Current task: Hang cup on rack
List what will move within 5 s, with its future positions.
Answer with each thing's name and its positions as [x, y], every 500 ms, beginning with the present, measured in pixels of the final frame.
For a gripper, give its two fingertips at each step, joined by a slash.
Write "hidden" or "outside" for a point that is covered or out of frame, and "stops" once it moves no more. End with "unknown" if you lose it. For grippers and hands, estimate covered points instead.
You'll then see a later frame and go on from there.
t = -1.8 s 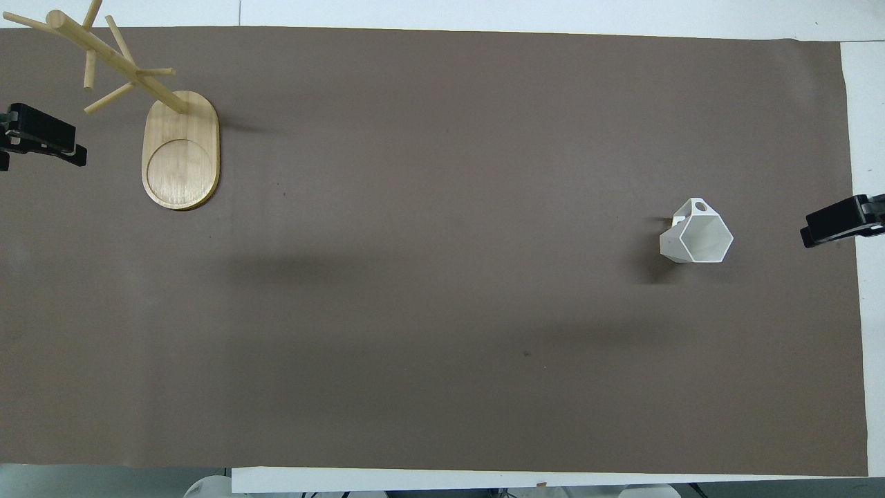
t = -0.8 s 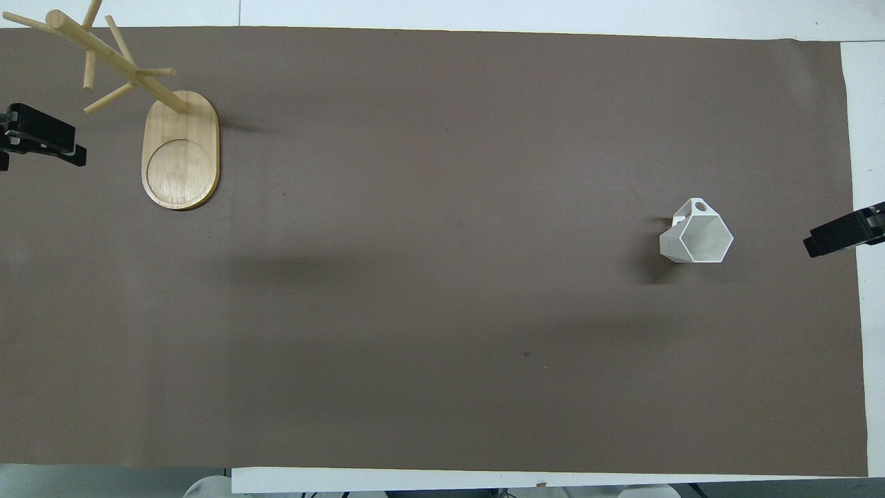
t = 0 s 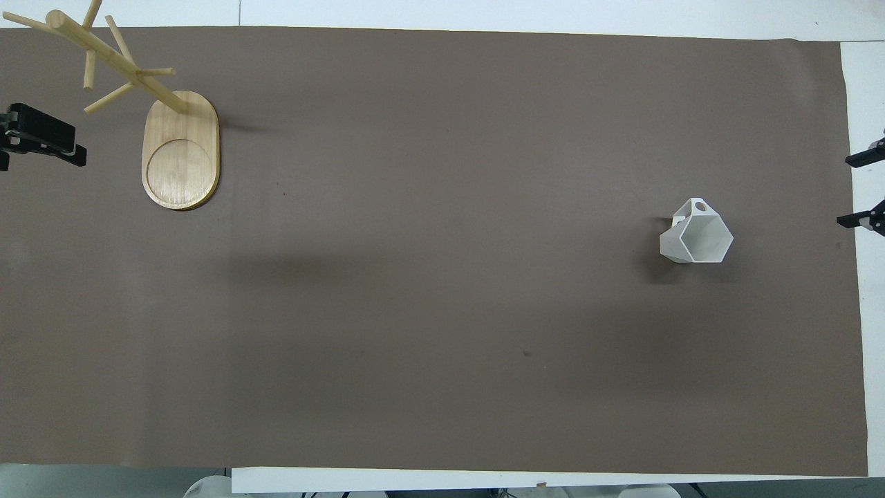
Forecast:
white faceted cup: [696, 232] [696, 232] [696, 232] [696, 232] [696, 232] [695, 233] [685, 232] [629, 199] [476, 175] [437, 171] [411, 169]
robot's left gripper: [75, 156]/[2, 161] [75, 156]/[2, 161] [75, 156]/[2, 161] [75, 156]/[2, 161] [75, 156]/[2, 161] [75, 156]/[2, 161] [75, 156]/[2, 161] [75, 156]/[2, 161] [139, 161]/[65, 166] [337, 189]/[268, 216] [409, 178]/[352, 209]
robot's right gripper: [852, 164]/[844, 220] [770, 184]/[775, 231] [712, 205]/[719, 252] [692, 220]/[700, 268] [685, 217]/[694, 265] [673, 221]/[683, 269] [659, 225]/[668, 264] [603, 190]/[615, 233] [453, 167]/[459, 211] [406, 160]/[405, 204] [395, 159]/[391, 203]

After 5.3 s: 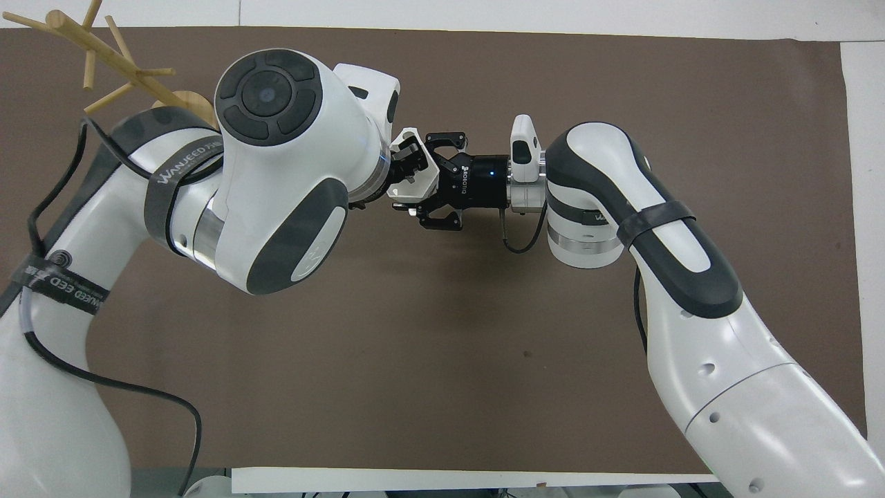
white faceted cup: [411, 169] [411, 168] [411, 167] [406, 163] [372, 154] [312, 128] [275, 104] [239, 106] [217, 108] [205, 96] [191, 97]
robot's left gripper: [405, 174]/[360, 199] [387, 181]/[380, 186] [388, 181]/[386, 182] [384, 179]/[382, 180] [349, 161]/[347, 163] [282, 148]/[280, 149] [247, 111]/[245, 113] [217, 138]/[216, 140] [198, 136]/[197, 137] [188, 122]/[188, 124] [175, 123]/[174, 125]
robot's right gripper: [396, 158]/[392, 202] [397, 157]/[393, 201] [401, 156]/[396, 199] [414, 144]/[408, 199] [530, 147]/[534, 200] [616, 154]/[623, 207] [715, 172]/[699, 223] [846, 183]/[786, 210] [882, 205]/[804, 216] [871, 203]/[794, 212] [867, 207]/[790, 218]

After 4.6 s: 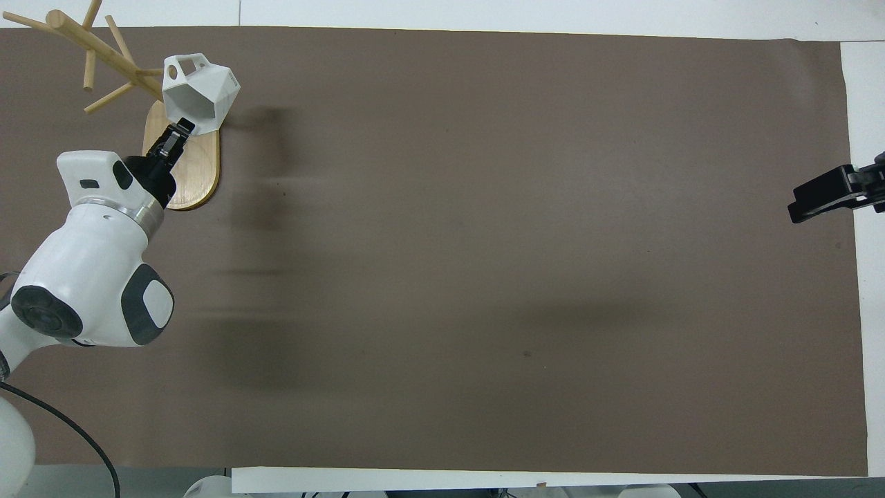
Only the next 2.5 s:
white faceted cup: [201, 94] [188, 98] [178, 96] stops
robot's left gripper: [183, 121]/[182, 123] [172, 125]/[171, 127] [169, 120]/[162, 135] [184, 158]/[163, 197] [155, 214]/[106, 248] [88, 214]/[12, 218]

